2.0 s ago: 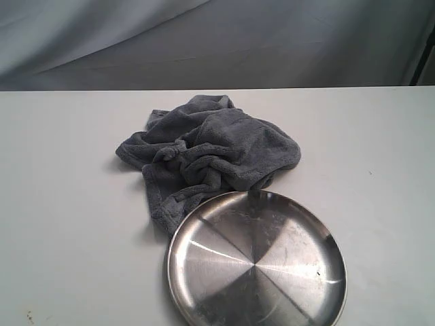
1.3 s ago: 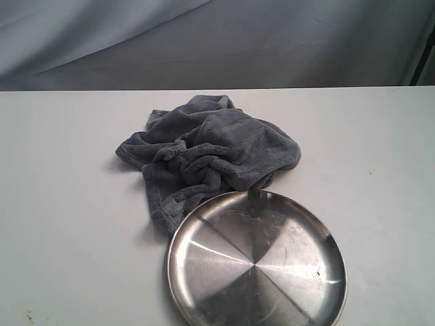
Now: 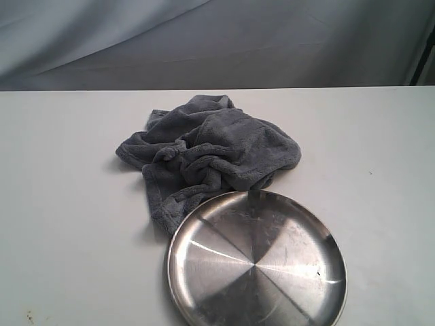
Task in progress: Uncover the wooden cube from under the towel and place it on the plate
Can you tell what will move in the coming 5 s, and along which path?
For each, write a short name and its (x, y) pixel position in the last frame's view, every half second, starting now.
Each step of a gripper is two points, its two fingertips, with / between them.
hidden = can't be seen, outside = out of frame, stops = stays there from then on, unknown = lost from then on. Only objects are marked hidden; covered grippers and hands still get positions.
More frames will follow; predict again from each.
robot's right gripper: outside outside outside outside (414, 141)/(414, 141) (343, 147)/(343, 147) (298, 142)/(298, 142) (272, 157)/(285, 148) (257, 168)/(289, 157) (256, 177)/(283, 171) (264, 174)/(267, 174)

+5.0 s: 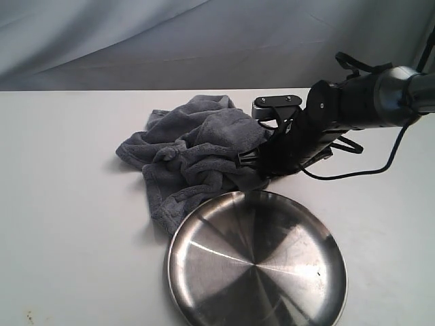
grey towel: (202, 155) (200, 154) (198, 152) (197, 150) (188, 149) (180, 149) (174, 150) (171, 154) (169, 159) (167, 163) (167, 164)
wooden cube: hidden hidden hidden (235, 147) (231, 146) (227, 145) (224, 145) stops
robot's right gripper: (264, 174)/(267, 174) (264, 159)/(267, 159) (264, 139)/(267, 138) (260, 121)/(263, 120) (216, 82)/(219, 80) (195, 100)/(198, 98) (182, 63)/(185, 61) (178, 80)/(181, 79) (153, 97)/(155, 96) (159, 113)/(161, 112) (154, 124)/(167, 118)

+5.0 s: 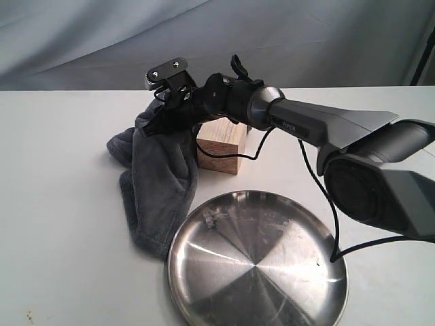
robot's right gripper: (154, 124)/(167, 118) (139, 127)/(176, 108) (132, 108)/(171, 87) (155, 132)/(187, 102) (197, 157)/(219, 120) (211, 152)/(233, 114) (216, 146)/(234, 110) (221, 162)/(238, 128) (222, 163)/(236, 133) (221, 164)/(237, 134) (224, 168)/(239, 139)

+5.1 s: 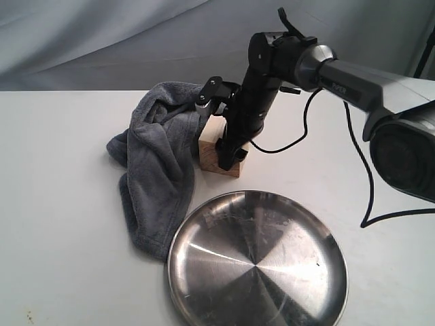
wooden cube: (224, 146) (222, 145) (221, 135) (216, 114) (208, 96) (238, 135) (264, 190) (273, 226) (266, 234) (263, 234) (262, 235)
robot's right gripper: (223, 168)/(238, 140) (220, 163)/(234, 136) (221, 158)/(235, 130) (216, 131)/(230, 101) (204, 108)/(218, 77) (240, 159)/(248, 117) (280, 238)/(287, 186) (277, 253)/(286, 204) (268, 260)/(276, 213) (265, 260)/(274, 214) (263, 260)/(274, 215)

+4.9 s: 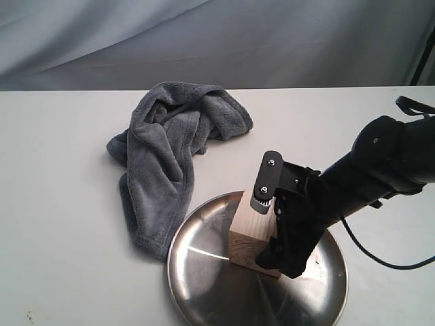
robot's right gripper: (263, 260)/(274, 215) (262, 272)/(274, 221) (256, 247)/(275, 192) (246, 198)/(274, 159) (287, 136)/(305, 124) (392, 140)/(392, 140) outside outside outside outside outside

